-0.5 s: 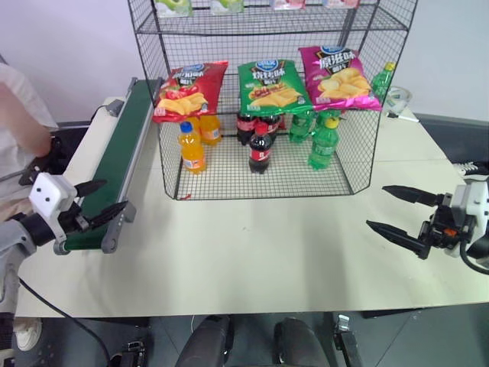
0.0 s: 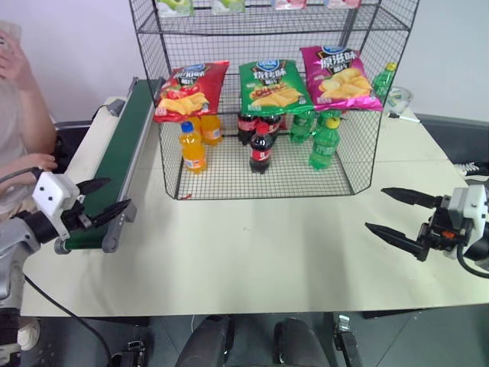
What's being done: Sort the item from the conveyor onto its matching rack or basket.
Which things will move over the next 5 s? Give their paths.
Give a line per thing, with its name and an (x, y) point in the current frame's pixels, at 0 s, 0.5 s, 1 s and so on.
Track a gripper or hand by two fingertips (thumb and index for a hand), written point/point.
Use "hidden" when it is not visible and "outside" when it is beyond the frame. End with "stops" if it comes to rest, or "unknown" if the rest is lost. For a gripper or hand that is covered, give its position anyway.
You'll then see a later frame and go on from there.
red chip bag: (189, 92) (189, 92) (189, 92) (172, 82) (151, 70) (144, 83) (137, 98) (131, 113) (125, 131) (118, 150) (108, 173)
left gripper: (111, 179)/(131, 200) (115, 182)/(134, 203) (118, 185)/(138, 206) (120, 187)/(141, 209) (123, 191)/(143, 213) (123, 193)/(143, 215) (118, 198)/(139, 218) (100, 210)/(124, 232) (61, 229)/(86, 252) (46, 235)/(69, 255) (58, 235)/(79, 254)
right gripper: (380, 190)/(364, 222) (379, 189)/(364, 222) (378, 189)/(364, 222) (372, 191)/(358, 225) (364, 195)/(352, 228) (359, 195)/(347, 229) (355, 191)/(343, 225) (342, 191)/(330, 224) (311, 196)/(304, 233) (303, 202)/(299, 240) (303, 201)/(299, 239)
hand on the left: (11, 42)/(1, 31) (16, 55)/(3, 45) (21, 67)/(5, 59) (18, 67)/(5, 59) (14, 68)/(3, 60) (11, 71)/(1, 63) (7, 79)/(1, 71) (10, 97)/(1, 91) outside outside outside
hand on the right: (53, 158)/(57, 165) (63, 130)/(67, 140) (72, 103)/(77, 115) (118, 87)/(137, 100) (125, 75)/(137, 86) (127, 93)/(133, 100) (76, 117)/(82, 125) (46, 147)/(50, 155) outside outside outside

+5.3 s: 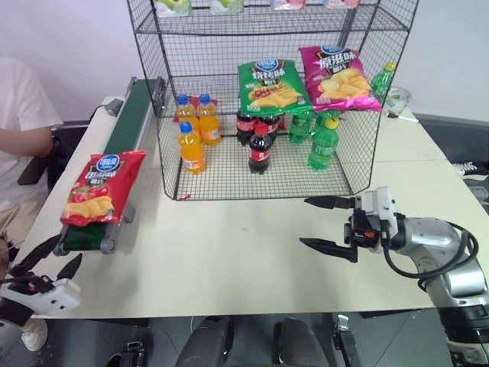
red chip bag: (102, 188) (92, 217) (90, 221) (116, 201) (170, 133) (201, 81) (193, 79) (187, 88) (189, 89) (184, 89) (184, 91)
left gripper: (61, 234)/(82, 253) (64, 228)/(84, 250) (76, 229)/(83, 241) (107, 203)/(106, 211) (157, 126)/(158, 135) (192, 73)/(192, 81) (189, 74)/(190, 81) (184, 87)/(185, 93) (177, 79)/(193, 104) (158, 94)/(189, 125) (130, 150)/(157, 170)
right gripper: (303, 200)/(299, 239) (304, 200)/(299, 239) (305, 200)/(300, 238) (317, 182)/(306, 218) (326, 167)/(309, 200) (324, 165)/(305, 196) (322, 167)/(301, 198) (321, 169)/(300, 200) (318, 169)/(298, 201) (321, 170)/(301, 203) (342, 178)/(325, 212)

